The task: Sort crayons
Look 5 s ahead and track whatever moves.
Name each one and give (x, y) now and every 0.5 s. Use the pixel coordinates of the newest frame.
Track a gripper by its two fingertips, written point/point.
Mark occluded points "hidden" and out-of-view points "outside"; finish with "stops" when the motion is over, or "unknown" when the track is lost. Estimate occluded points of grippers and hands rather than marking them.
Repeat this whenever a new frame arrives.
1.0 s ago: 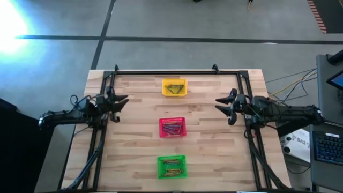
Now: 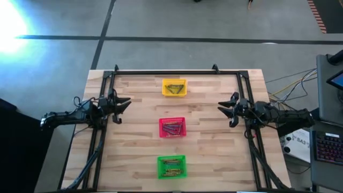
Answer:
robot's left gripper: (131, 99)/(131, 102) (131, 100)/(132, 102) (133, 102)/(133, 102) (134, 103)/(134, 103) (134, 104)/(134, 104) (137, 106)/(137, 106) (136, 108)/(136, 108) (136, 110)/(136, 110) (136, 110)/(136, 110) (136, 110)/(136, 110) (135, 104)/(135, 104)
robot's right gripper: (216, 109)/(216, 105) (216, 107)/(216, 106) (214, 113)/(214, 113) (213, 114)/(213, 114) (213, 114)/(213, 114) (213, 108)/(213, 108) (213, 111)/(213, 111) stops

